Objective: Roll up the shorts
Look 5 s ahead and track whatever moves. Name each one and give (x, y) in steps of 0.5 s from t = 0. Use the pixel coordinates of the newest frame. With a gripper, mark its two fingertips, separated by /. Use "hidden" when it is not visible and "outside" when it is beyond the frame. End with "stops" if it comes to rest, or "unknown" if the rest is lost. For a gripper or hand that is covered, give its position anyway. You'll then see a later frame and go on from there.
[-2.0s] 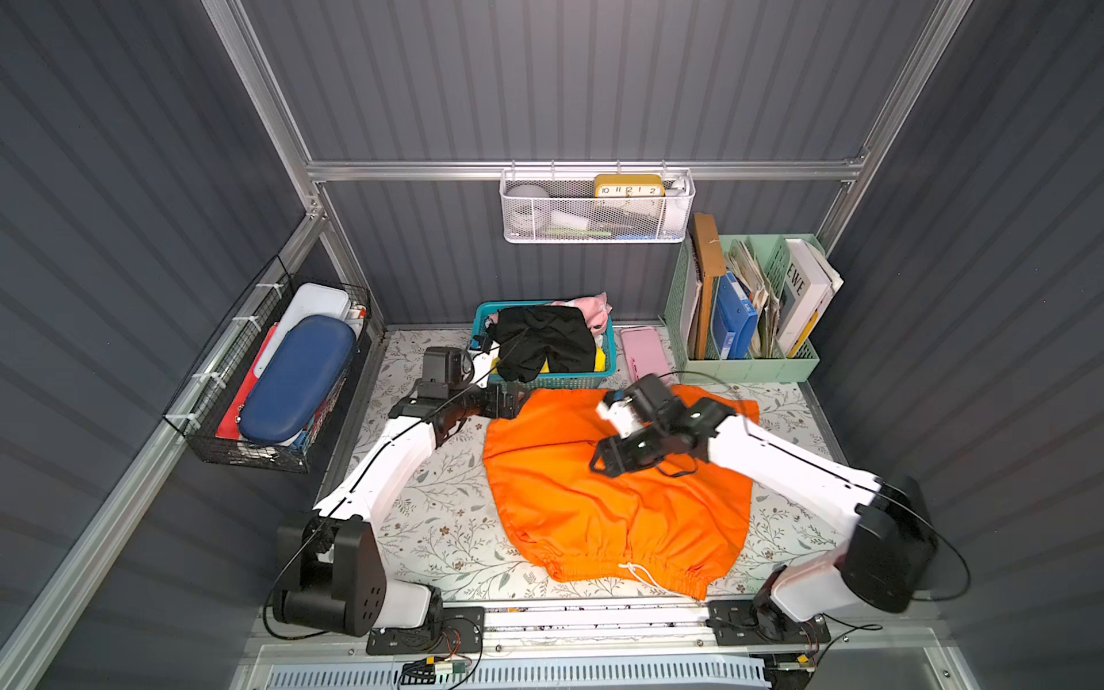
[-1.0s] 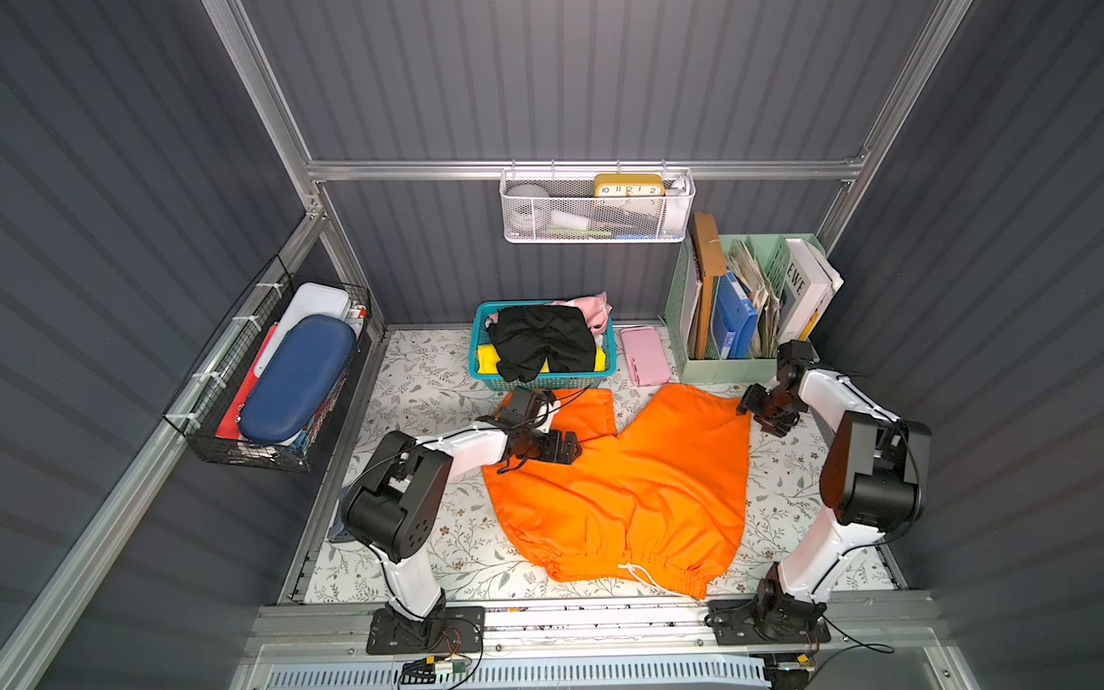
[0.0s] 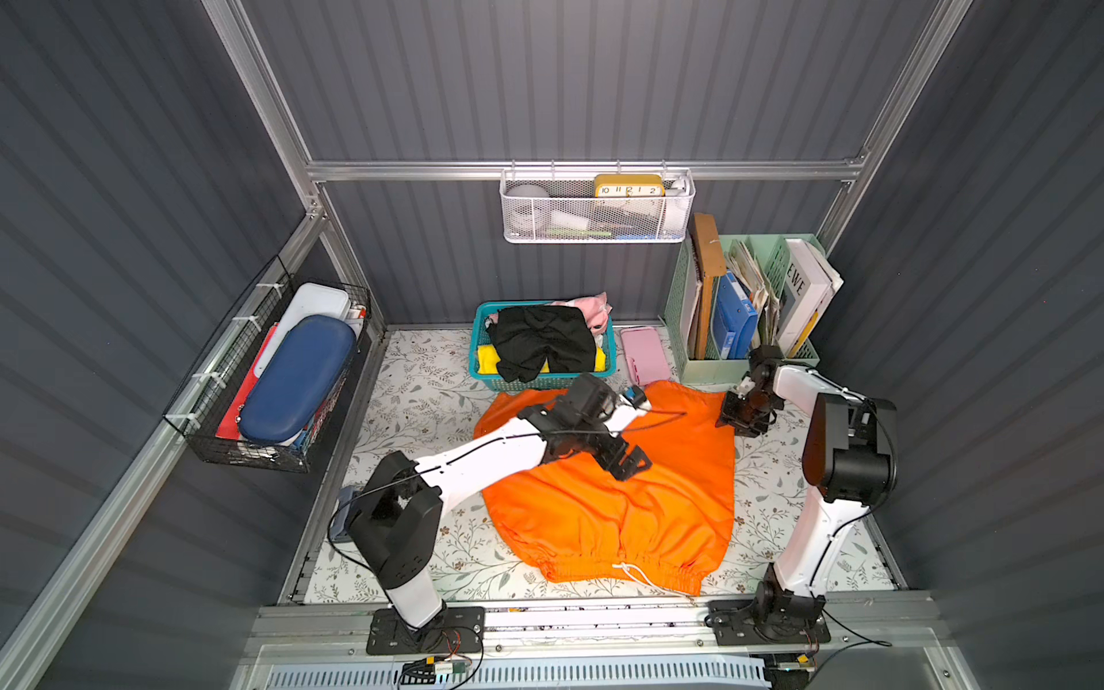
orange shorts: (609, 486) (609, 486) (609, 484) (609, 482) (597, 482) (576, 483) (573, 483) (614, 482) (628, 485) (621, 485) (619, 484)
robot's left gripper: (621, 434)/(647, 464) (685, 506)/(707, 552) (689, 524)/(715, 568) (699, 545)/(699, 545) (710, 512)/(710, 512) (600, 518)/(600, 519) (580, 527)/(581, 527) (618, 539)/(619, 540) (628, 520)/(629, 521) (563, 528)/(569, 530) (550, 486)/(598, 499)
robot's right gripper: (716, 425)/(732, 432) (720, 425)/(720, 425) (717, 423)/(717, 423) (724, 419)/(724, 419) (675, 398)/(675, 398) (580, 405)/(580, 405) (583, 448)/(583, 448) (663, 450)/(663, 450) (626, 396)/(626, 396) (595, 394)/(595, 394) (603, 393)/(623, 394)

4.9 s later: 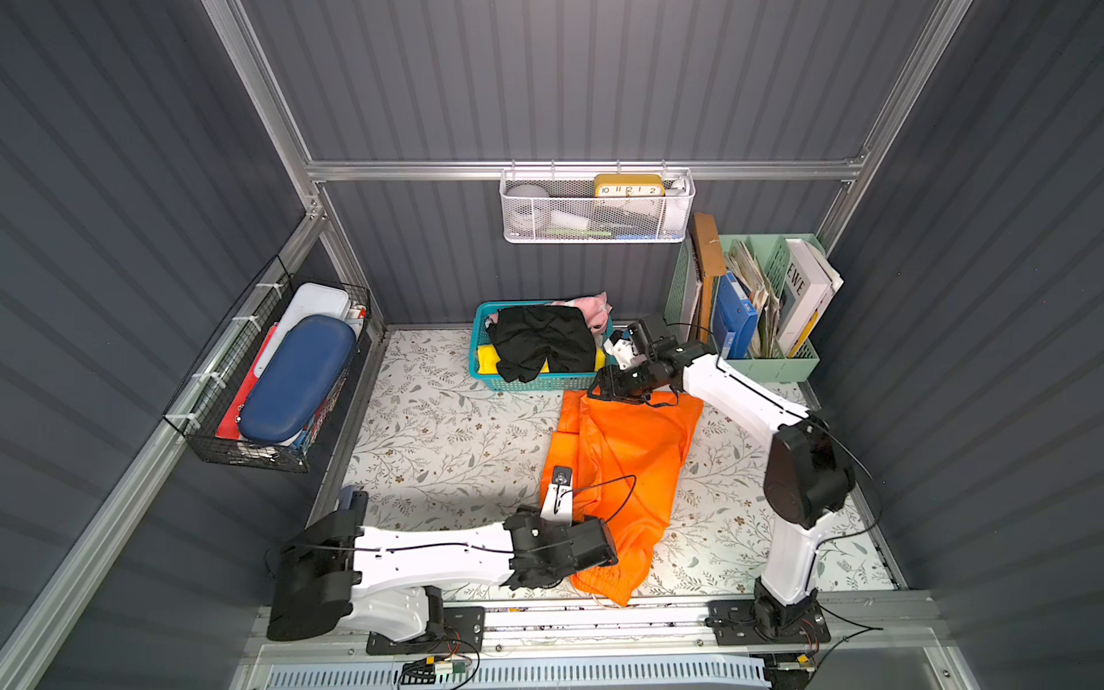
orange shorts: (619, 485) (616, 483) (614, 483) (624, 474) (633, 466) (635, 466) (634, 464) (630, 457) (624, 445) stops
robot's left gripper: (538, 506)/(585, 514) (601, 435)/(638, 455) (600, 446)/(600, 446) (568, 461)/(568, 461) (592, 418)/(592, 418) (627, 463)/(627, 463) (615, 481)/(615, 481) (595, 470)/(600, 473) (633, 468)/(661, 509) (633, 485)/(662, 523) (624, 486)/(640, 502)
robot's right gripper: (589, 395)/(607, 396) (652, 454)/(679, 457) (654, 485)/(661, 488) (662, 437)/(662, 437) (665, 438)/(687, 448) (678, 500)/(704, 519) (660, 518)/(680, 535) (663, 503)/(664, 504) (658, 485)/(659, 486) stops

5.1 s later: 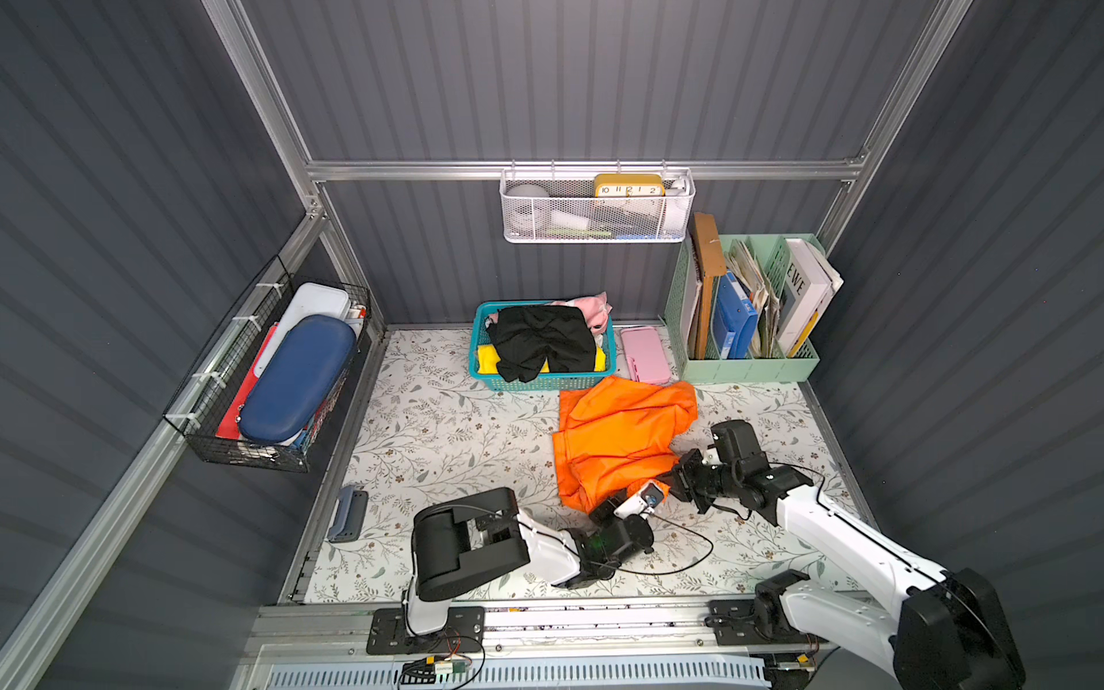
robot's left gripper: (626, 489)/(637, 500) (619, 487)/(621, 489) (643, 456)/(644, 458) (625, 472)/(626, 474) (630, 474)/(630, 475) (630, 478)/(630, 479) (629, 479)/(630, 481) (629, 479)/(630, 481) (623, 485)/(626, 496) (628, 481)/(631, 497) (633, 485)/(638, 505)
robot's right gripper: (657, 479)/(658, 481) (658, 477)/(668, 493) (675, 462)/(694, 470) (673, 475)/(678, 474) (651, 529)/(670, 530) (644, 534)/(663, 538) (637, 529)/(655, 533) (640, 524)/(642, 524) (638, 493)/(639, 494) (637, 491)/(638, 491) (638, 477)/(638, 478)

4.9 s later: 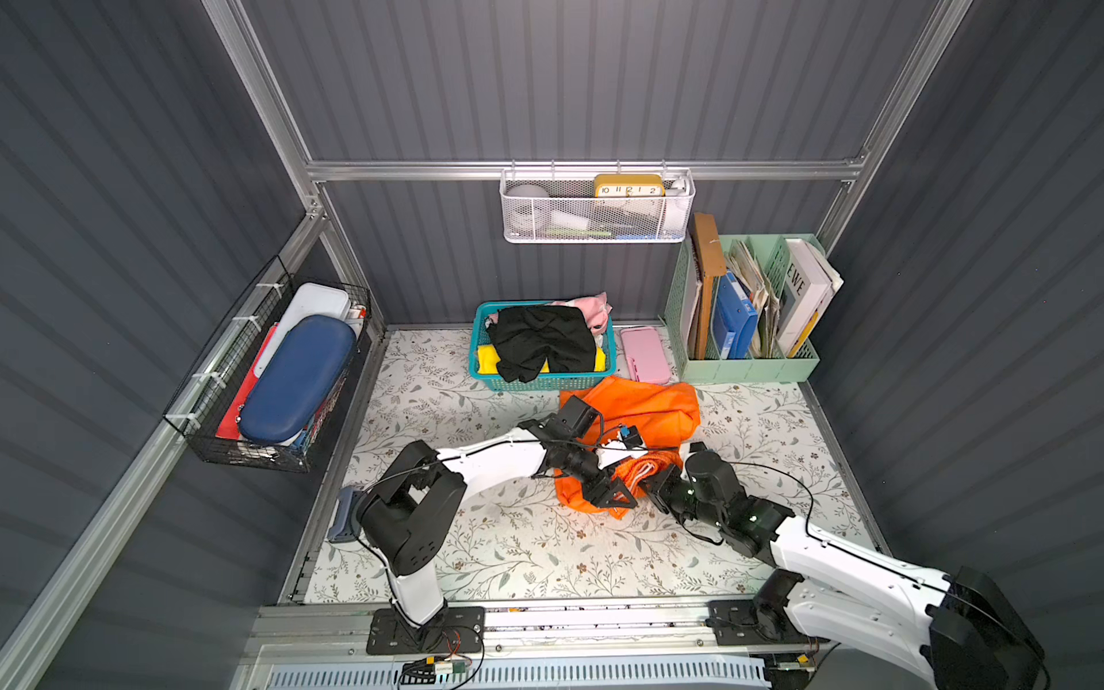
robot's left gripper: (630, 485)/(634, 505) (630, 484)/(638, 510) (623, 470)/(640, 501) (623, 485)/(626, 489) (634, 469)/(635, 473) (625, 513)/(626, 515) (621, 507)/(622, 509) (620, 507)/(621, 509) (619, 509)/(623, 513) (595, 466)/(607, 491) (569, 418)/(586, 459)
robot's right gripper: (639, 479)/(639, 480) (638, 477)/(638, 477) (633, 469)/(633, 469) (639, 466)/(641, 475) (674, 458)/(689, 461) (669, 488)/(686, 462) (670, 529)/(668, 493) (653, 512)/(643, 481) (641, 493)/(641, 492) (644, 500)/(644, 498) (638, 490)/(638, 488)

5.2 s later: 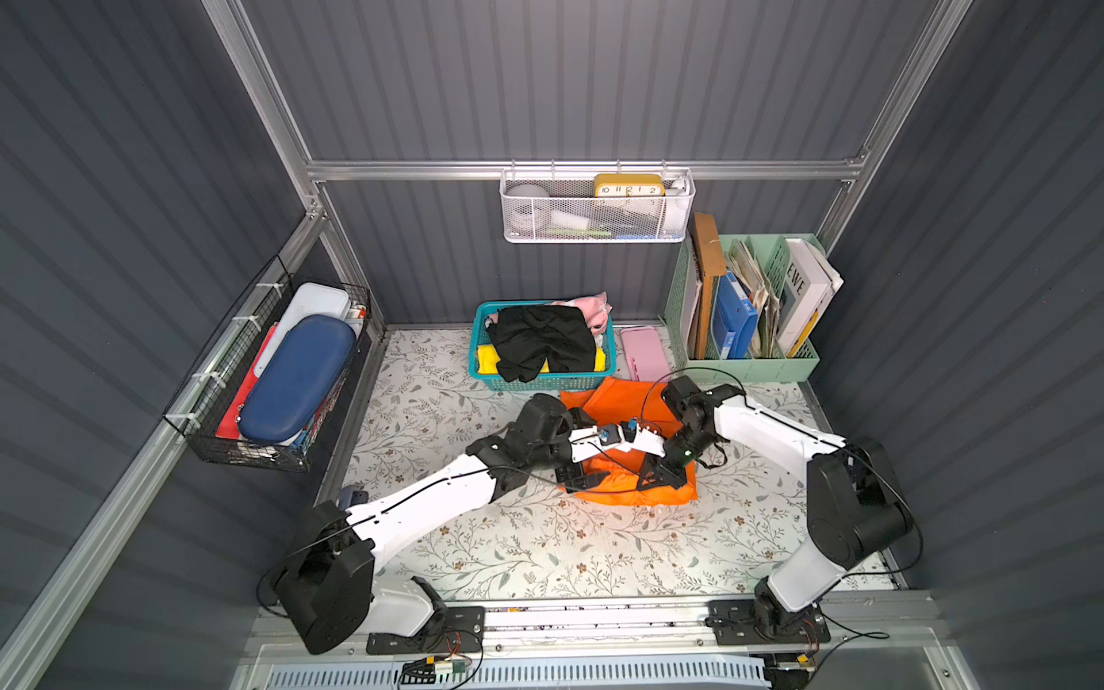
robot's left gripper: (596, 423)/(606, 470) (622, 459)/(621, 505) (620, 469)/(618, 515) (621, 465)/(618, 508) (619, 465)/(618, 486) (618, 482)/(618, 486) (615, 492)/(615, 496) (622, 499)/(622, 502) (625, 501)/(626, 502) (626, 501)/(627, 503) (606, 473)/(610, 499)
robot's right gripper: (637, 487)/(637, 486) (630, 485)/(631, 484) (632, 476)/(632, 476) (632, 477)/(632, 477) (632, 477)/(633, 477) (635, 477)/(639, 475) (660, 441)/(673, 431) (681, 472)/(694, 442) (670, 534)/(663, 496) (656, 505)/(655, 499) (657, 486)/(657, 485)

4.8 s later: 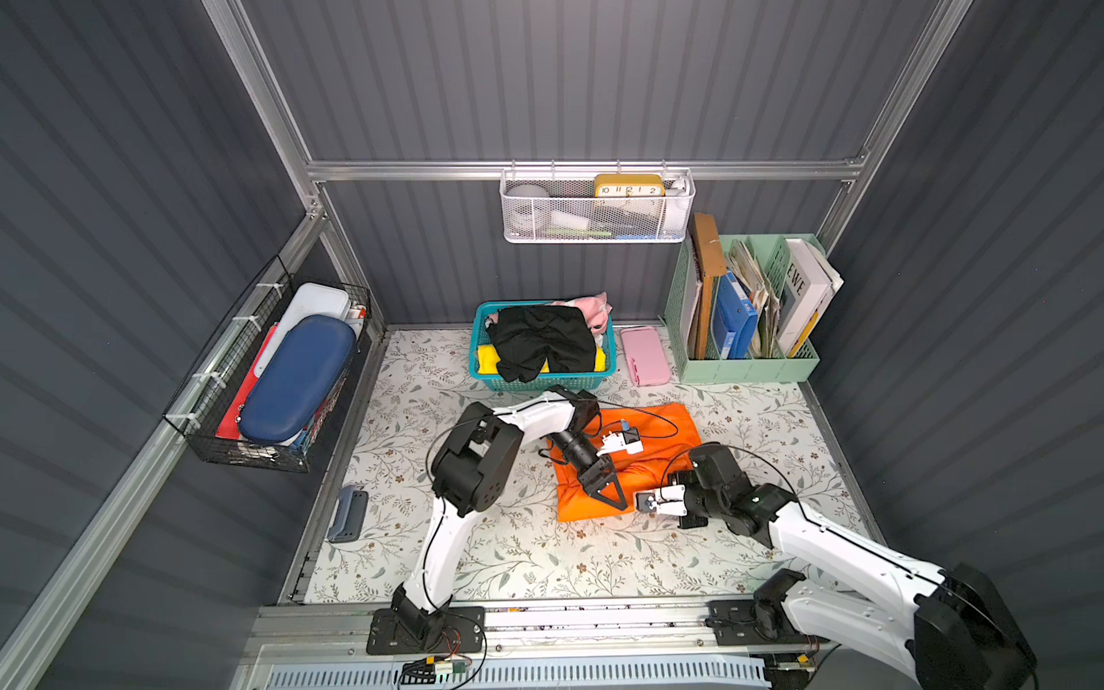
orange shorts: (628, 461) (621, 461) (624, 462) (621, 464) (623, 470) (619, 476) (615, 483) (612, 488) (609, 492) (615, 483) (621, 481)
robot's left gripper: (619, 493)/(622, 508) (585, 430)/(596, 472) (608, 444)/(613, 492) (617, 468)/(613, 513) (621, 486)/(621, 490) (617, 490)/(617, 494) (619, 497)/(619, 499) (618, 497)/(619, 501) (600, 460)/(604, 493) (584, 413)/(596, 460) (607, 443)/(608, 491)
robot's right gripper: (658, 494)/(658, 494) (650, 486)/(650, 485) (638, 471)/(638, 471) (640, 483)/(640, 483) (649, 478)/(652, 473) (674, 449)/(684, 430) (661, 508)/(661, 474) (651, 497)/(651, 497) (654, 484)/(654, 483) (642, 474)/(642, 473) (642, 470)/(642, 470)

